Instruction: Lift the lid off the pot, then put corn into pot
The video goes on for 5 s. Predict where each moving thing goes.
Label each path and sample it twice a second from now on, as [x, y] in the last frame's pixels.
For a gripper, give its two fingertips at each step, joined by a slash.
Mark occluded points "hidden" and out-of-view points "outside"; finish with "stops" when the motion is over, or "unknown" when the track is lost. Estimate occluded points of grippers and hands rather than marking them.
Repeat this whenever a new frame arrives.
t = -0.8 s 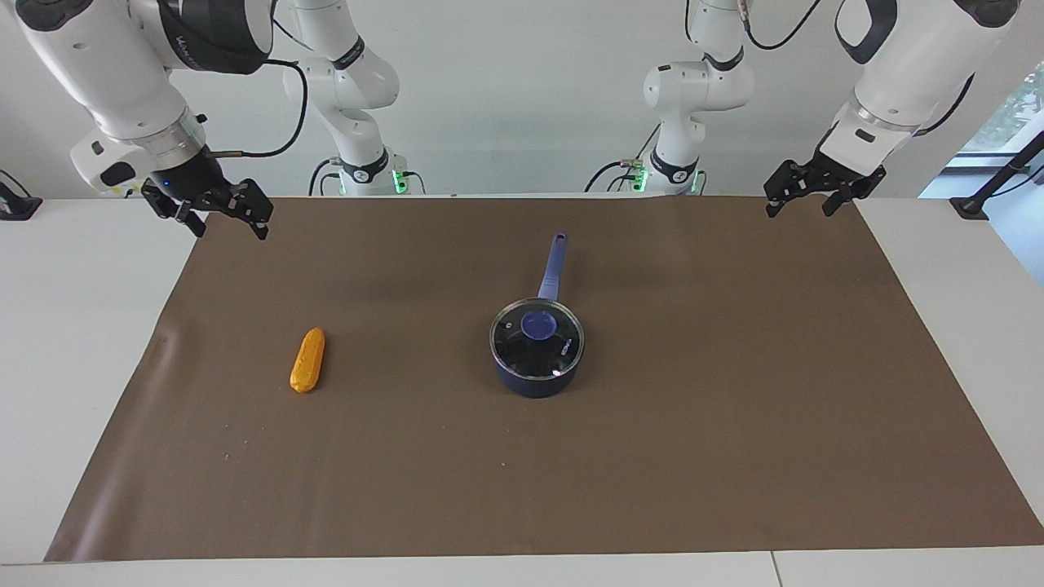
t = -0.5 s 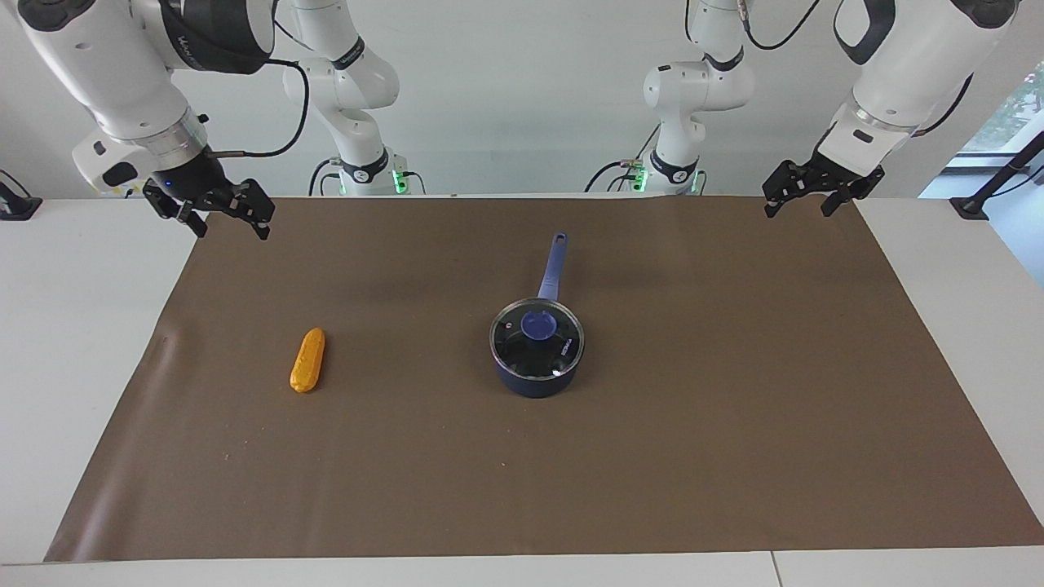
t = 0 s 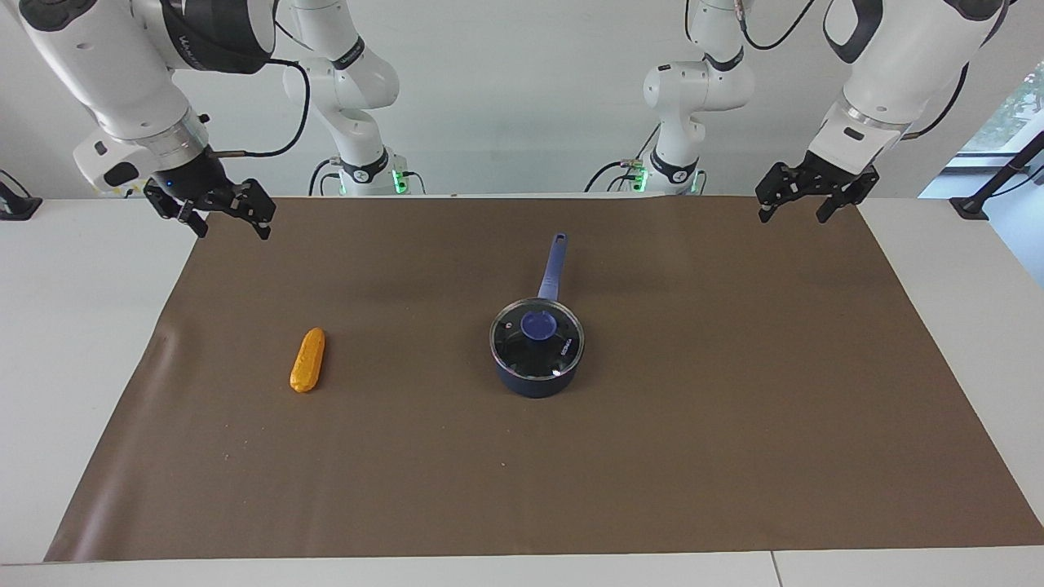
glass lid with blue knob: [537, 338] [537, 338] [537, 338] [537, 338] [537, 338] [538, 338] [538, 337] [538, 334] [543, 328] [619, 324] [731, 330]
orange-yellow corn cob: [307, 359] [307, 359] [307, 359] [307, 359] [308, 361] [310, 362] [318, 362] [326, 364] [331, 361] [410, 346] [501, 335]
robot's left gripper: [768, 217]/[821, 217] [638, 264]/[691, 265] [525, 317]/[575, 320] [519, 327]/[569, 330] [522, 334]/[571, 336] [522, 334]/[569, 336] [522, 333]/[557, 336] [522, 333]/[556, 335] [525, 322]/[559, 324] [564, 311]/[600, 309] [742, 328]/[778, 323]
robot's right gripper: [205, 232]/[263, 235] [214, 246]/[271, 246] [269, 319]/[319, 316] [288, 349]/[334, 347] [299, 358]/[329, 356] [305, 355]/[325, 354] [317, 351]/[337, 349] [317, 353]/[338, 351] [321, 352]/[341, 350] [379, 341]/[401, 340] [501, 331]/[522, 332]

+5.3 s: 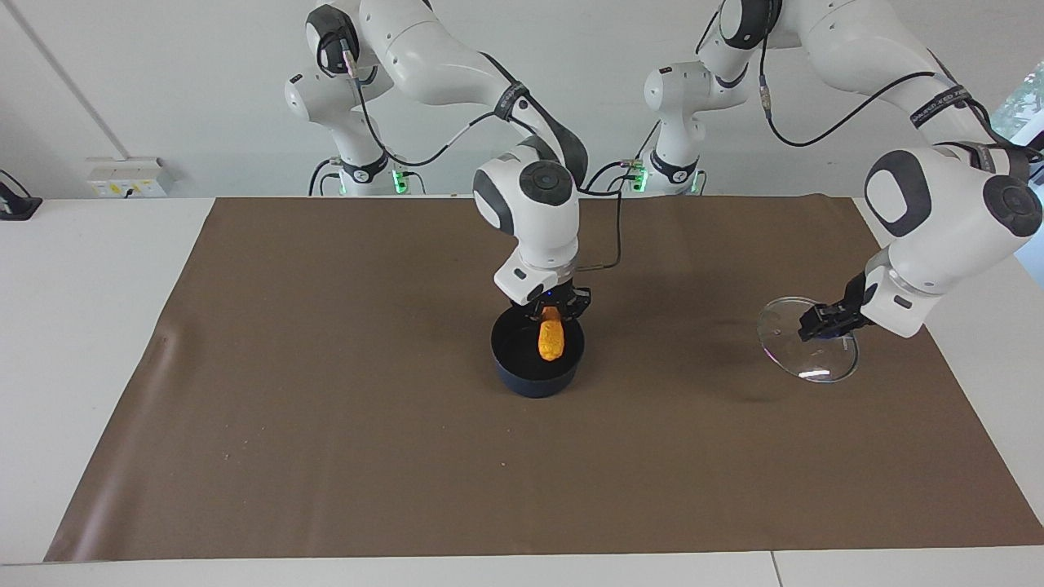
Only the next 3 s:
orange-yellow corn cob: [551, 333] [540, 346] [550, 354] [537, 355] [529, 354] stops
robot's left gripper: [808, 337]/[840, 332] [800, 347]/[828, 341] [796, 353]/[823, 348] [796, 355]/[826, 354] [790, 354]/[835, 356] [795, 302]/[845, 303] [788, 231]/[838, 232]
robot's right gripper: [541, 326]/[561, 326] [531, 340]/[551, 341] [486, 338]/[536, 343] [300, 278]/[360, 282] [239, 220]/[299, 222] [225, 230]/[285, 231] [210, 231]/[270, 232]

